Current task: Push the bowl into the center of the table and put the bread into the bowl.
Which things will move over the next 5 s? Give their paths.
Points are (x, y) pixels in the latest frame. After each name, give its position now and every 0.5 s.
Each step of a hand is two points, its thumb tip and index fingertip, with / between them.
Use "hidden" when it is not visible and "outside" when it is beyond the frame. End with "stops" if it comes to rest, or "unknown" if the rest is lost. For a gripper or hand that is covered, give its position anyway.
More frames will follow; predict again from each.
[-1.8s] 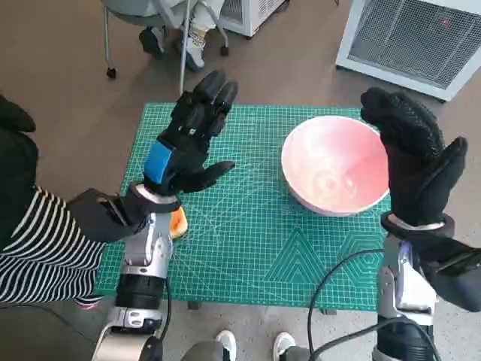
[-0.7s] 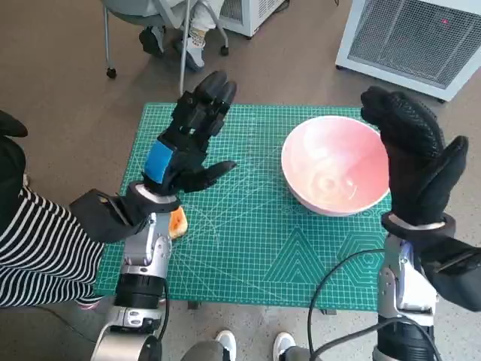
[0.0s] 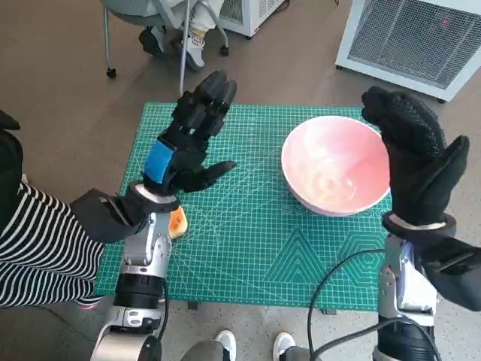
pink bowl: (337, 165) (337, 165) (337, 165) (337, 165) (337, 165) (329, 166) (311, 168) (296, 171) (282, 174) (276, 175) (276, 175)
left robot hand: (234, 164)/(233, 84) (233, 163)/(232, 84) (232, 164)/(231, 85) (231, 165)/(229, 86) (229, 165)/(225, 86) (225, 165)/(221, 87) (222, 165)/(216, 88) (219, 165)/(213, 88) (215, 165)/(209, 89) (217, 166)/(211, 90) (221, 166)/(216, 91)
right robot hand: (464, 138)/(371, 92) (479, 134)/(427, 87) (479, 125)/(457, 95) (479, 132)/(462, 113) (471, 140)/(438, 127) (445, 133)/(407, 125) (418, 127)/(382, 122) (401, 124)/(365, 120) (383, 122)/(347, 119) (393, 109)/(355, 101) (424, 95)/(379, 74)

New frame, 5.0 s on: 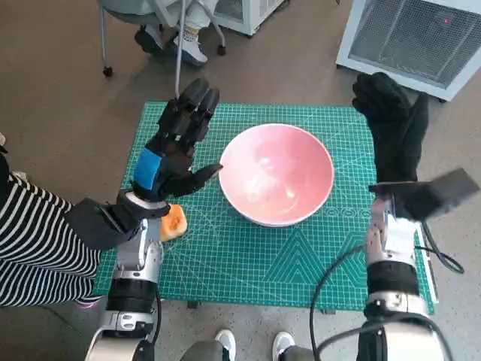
left robot hand: (221, 166)/(216, 91) (219, 159)/(219, 76) (183, 129)/(167, 53) (164, 126)/(171, 54) (157, 147)/(170, 85) (142, 163)/(162, 109) (124, 185)/(153, 138) (128, 216)/(160, 171) (132, 230)/(164, 185) (138, 236)/(167, 190) (146, 239)/(172, 193)
right robot hand: (424, 95)/(379, 74) (423, 126)/(346, 87) (428, 140)/(341, 94) (425, 144)/(336, 96) (426, 147)/(338, 100) (428, 151)/(341, 103) (430, 152)/(343, 105) (427, 152)/(341, 106) stops

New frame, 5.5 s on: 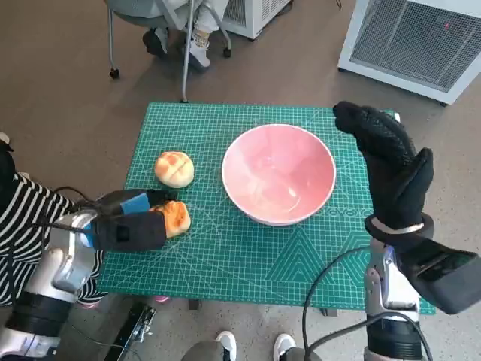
long striped bread: (159, 223) (160, 221) (162, 218) (167, 216) (180, 188) (218, 145) (266, 142) (284, 160) (277, 186) stops
left robot hand: (154, 241)/(177, 196) (158, 240)/(179, 196) (161, 240)/(182, 197) (164, 236)/(186, 196) (169, 209)/(199, 165) (205, 167)/(241, 119) (254, 163)/(290, 122) (270, 174)/(306, 142) (271, 189)/(310, 156) (250, 177)/(300, 129) (196, 155)/(240, 86)
right robot hand: (427, 150)/(340, 106) (426, 150)/(339, 106) (426, 150)/(338, 107) (424, 148)/(337, 107) (425, 146)/(339, 106) (426, 145)/(339, 105) (427, 150)/(341, 109) (429, 156)/(344, 111) (431, 160)/(346, 114) stops

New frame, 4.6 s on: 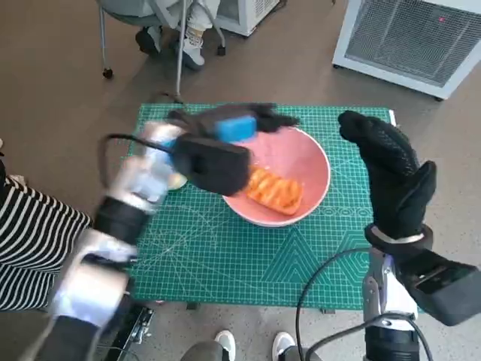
round bread bun: (171, 171) (171, 171) (171, 171) (171, 171) hidden hidden hidden (172, 146) (189, 112) (245, 119) (265, 160)
left robot hand: (244, 173)/(297, 121) (184, 150)/(225, 77) (175, 164)/(212, 98) (167, 178)/(198, 119) (166, 185)/(192, 134) (170, 188)/(191, 145) (173, 186)/(190, 151) (173, 165)/(189, 136) (180, 134)/(207, 96) (234, 138)/(270, 101) (255, 173)/(295, 135)

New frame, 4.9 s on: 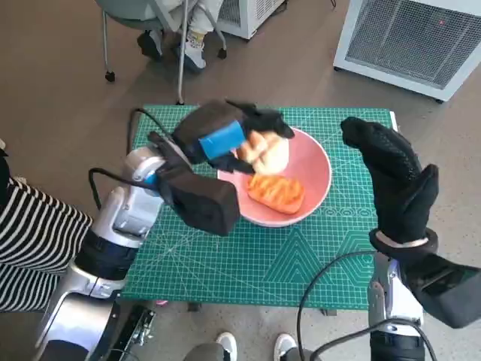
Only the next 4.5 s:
round bread bun: (263, 153) (271, 188) (266, 194) (263, 198) stops
left robot hand: (253, 170)/(293, 135) (260, 187)/(303, 132) (262, 181)/(294, 98) (259, 170)/(279, 74) (248, 154)/(254, 63) (238, 138)/(228, 53) (238, 141)/(230, 57) (238, 144)/(232, 61) (237, 147)/(233, 64) (236, 149)/(234, 66)
right robot hand: (433, 166)/(347, 122) (440, 167)/(352, 120) (456, 158)/(364, 108) (465, 143)/(371, 92) (463, 120)/(370, 71) (461, 98)/(368, 50) (456, 101)/(365, 55) (451, 103)/(362, 60) (446, 105)/(359, 63) (443, 106)/(357, 64)

